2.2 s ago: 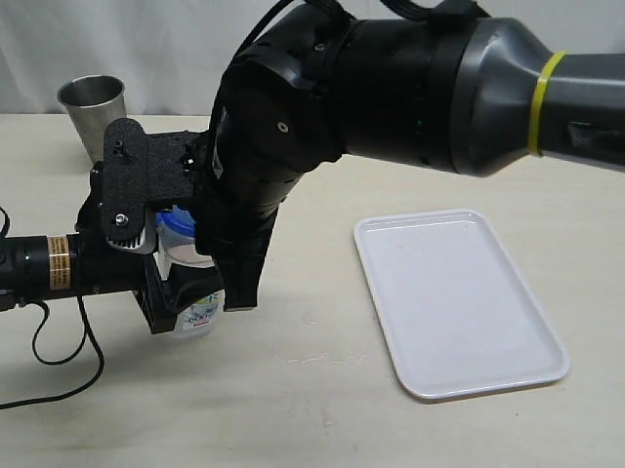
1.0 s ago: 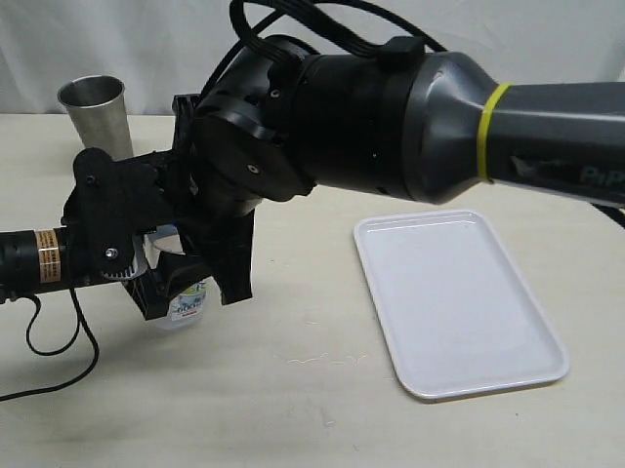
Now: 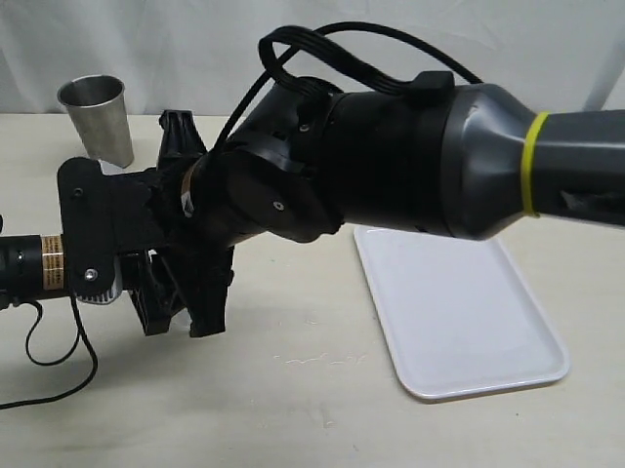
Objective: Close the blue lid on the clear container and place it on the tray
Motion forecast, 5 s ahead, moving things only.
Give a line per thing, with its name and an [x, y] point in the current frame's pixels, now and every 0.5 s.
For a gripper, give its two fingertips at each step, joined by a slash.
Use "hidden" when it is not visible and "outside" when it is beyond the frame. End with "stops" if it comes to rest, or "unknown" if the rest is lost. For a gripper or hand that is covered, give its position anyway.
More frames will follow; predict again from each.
blue lid: [180, 205] [182, 206] [185, 207] [188, 207] [198, 204] [204, 202] [203, 201] [201, 205] [199, 215] stops
clear container: [182, 265] [190, 267] [199, 269] [207, 271] [210, 270] [212, 269] [212, 269] [210, 271] [209, 276] stops
robot's left gripper: [215, 229]/[235, 276] [230, 238]/[245, 289] [231, 229]/[247, 279] [231, 230]/[247, 279] [230, 233]/[247, 279] [228, 232]/[247, 276] [228, 233]/[247, 277] [228, 233]/[247, 277] [231, 241]/[248, 288] stops
robot's right gripper: [164, 286]/[156, 237] [160, 304]/[169, 230] [135, 294]/[147, 219] [228, 250]/[234, 195] [253, 262]/[252, 197] [241, 254]/[245, 182] [229, 242]/[226, 172] [218, 272]/[211, 207] [224, 296]/[214, 244] [221, 295]/[214, 253] [221, 286]/[218, 265]

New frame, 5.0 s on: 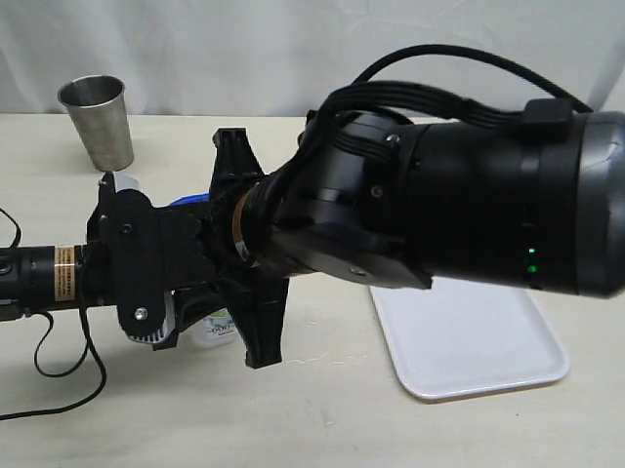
blue lid: [200, 216] [193, 213] [189, 210] [188, 210] [191, 210] [207, 214] [209, 214] [204, 212] [195, 208] [187, 203] [182, 199]
clear container: [209, 278] [205, 275] [201, 272] [200, 271] [202, 272] [213, 277] [214, 277] [211, 276] [206, 272] [199, 267] [195, 262]
robot's left gripper: [233, 244]/[249, 292] [230, 240]/[248, 285] [226, 237]/[245, 281] [225, 237]/[244, 281] [225, 236]/[244, 280] [233, 243]/[249, 291] [233, 243]/[250, 291] [232, 244]/[249, 290] [226, 238]/[245, 282] [222, 234]/[242, 276] [218, 231]/[240, 271]
robot's right gripper: [221, 286]/[218, 265] [220, 287]/[213, 256] [214, 290]/[206, 262] [189, 296]/[183, 268] [191, 290]/[186, 261] [235, 301]/[230, 254] [237, 283]/[234, 255] [229, 292]/[225, 265] [219, 289]/[213, 263] [214, 287]/[208, 262] [209, 287]/[202, 262]

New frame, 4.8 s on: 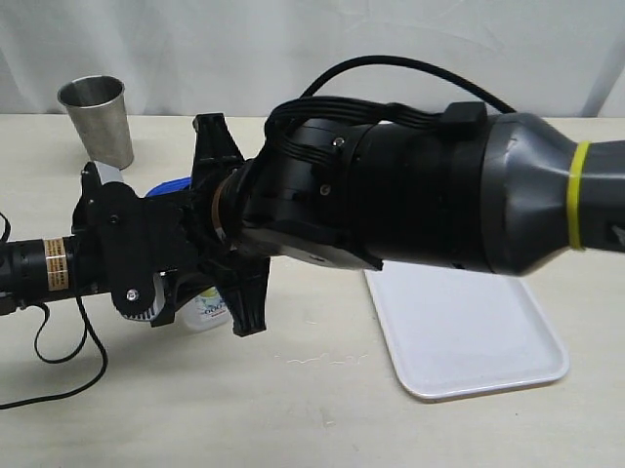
blue lid: [184, 201] [181, 196] [178, 196] [184, 209] [191, 218] [201, 213] [210, 207] [212, 203] [209, 197] [211, 191] [228, 184]
clear container: [196, 264] [192, 258] [190, 256] [199, 269] [206, 278] [208, 274] [210, 271] [209, 268] [204, 263] [205, 258] [218, 246]
robot's left gripper: [220, 232]/[241, 273] [216, 228]/[239, 267] [215, 225]/[238, 264] [220, 228]/[241, 270] [236, 246]/[250, 295] [233, 240]/[250, 285] [232, 236]/[250, 282] [232, 235]/[250, 281] [228, 229]/[248, 272] [227, 221]/[248, 266] [234, 210]/[259, 254]
robot's right gripper: [211, 287]/[204, 262] [211, 279]/[206, 253] [214, 272]/[208, 246] [224, 284]/[214, 243] [214, 301]/[228, 251] [172, 342]/[203, 280] [120, 143]/[173, 89] [234, 275]/[241, 205] [239, 241]/[241, 227] [207, 246]/[207, 241] [312, 143]/[316, 140]

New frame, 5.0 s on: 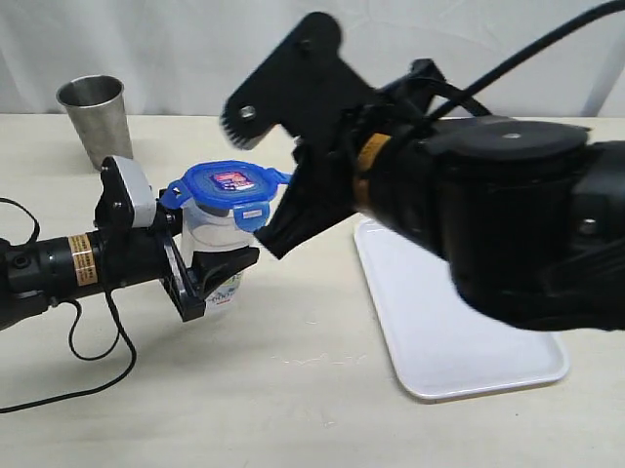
blue lid: [228, 184] [228, 184] [222, 179] [217, 183] [213, 190] [210, 187] [212, 188] [216, 190] stops
clear container: [218, 246] [219, 246] [221, 243] [223, 247] [224, 253] [224, 251] [224, 252] stops
robot's left gripper: [234, 210]/[260, 255] [233, 209]/[259, 252] [234, 207]/[261, 249] [234, 207]/[261, 247] [234, 217]/[261, 255] [233, 216]/[260, 252] [230, 215]/[263, 257] [233, 219]/[264, 263] [229, 220]/[266, 273] [225, 232]/[258, 290] [211, 229]/[242, 288]
robot's right gripper: [302, 146]/[305, 142] [325, 210]/[328, 210] [269, 202]/[272, 203] [253, 205]/[255, 205] [256, 213]/[259, 213] [250, 219]/[253, 218] [250, 223]/[253, 222] [270, 206]/[273, 206] [273, 208]/[276, 208] [285, 223]/[288, 222] [286, 185]/[313, 145]

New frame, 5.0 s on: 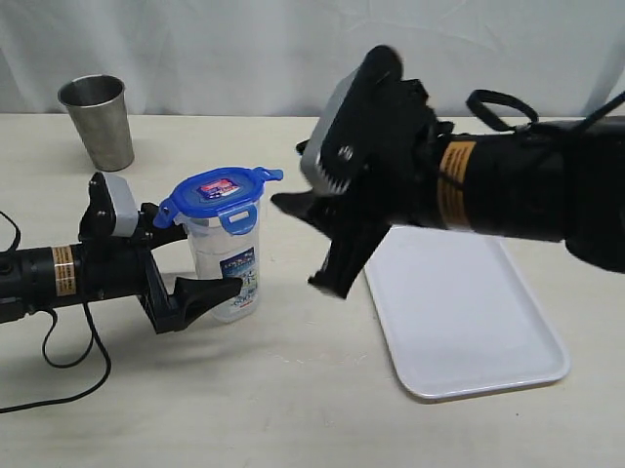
robot's right gripper: [275, 198]/[300, 148] [253, 250]/[255, 178] [252, 233]/[254, 186] [248, 217]/[252, 170] [249, 208]/[252, 178] [223, 223]/[224, 192] [223, 214]/[225, 200] [227, 207]/[227, 202] [214, 236]/[216, 200] [235, 265]/[229, 200] [231, 232]/[229, 214]

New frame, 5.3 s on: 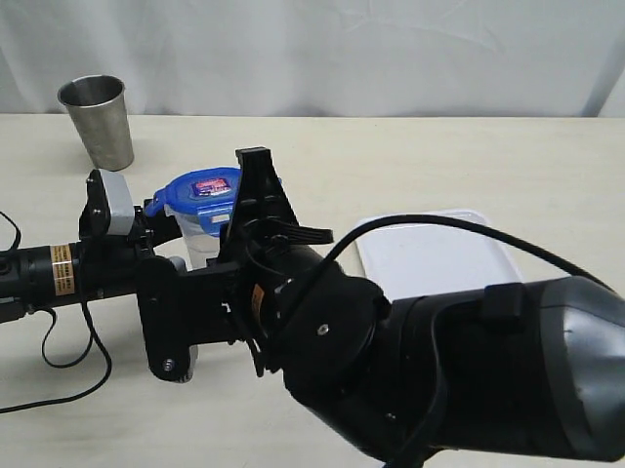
blue lid: [211, 191] [212, 190] [213, 187] [212, 188] [214, 189] [221, 185] [230, 175] [210, 185] [198, 167] stops
clear container: [220, 255] [221, 254] [222, 253] [221, 253] [221, 254] [224, 250] [228, 243] [214, 252] [208, 247] stops
robot's left gripper: [216, 224]/[245, 285] [216, 224]/[245, 285] [216, 224]/[245, 285] [216, 224]/[245, 285] [216, 224]/[245, 285] [216, 224]/[245, 285] [216, 223]/[245, 284] [216, 223]/[245, 284] [216, 223]/[245, 284] [213, 211]/[248, 266] [216, 207]/[254, 260]
robot's right gripper: [233, 234]/[232, 224] [217, 237]/[218, 211] [231, 268]/[228, 212] [237, 242]/[236, 184] [217, 253]/[218, 193] [220, 241]/[226, 182] [228, 199]/[229, 193] [207, 213]/[207, 207] [195, 160]/[195, 153] [218, 144]/[219, 138] [209, 152]/[210, 145]

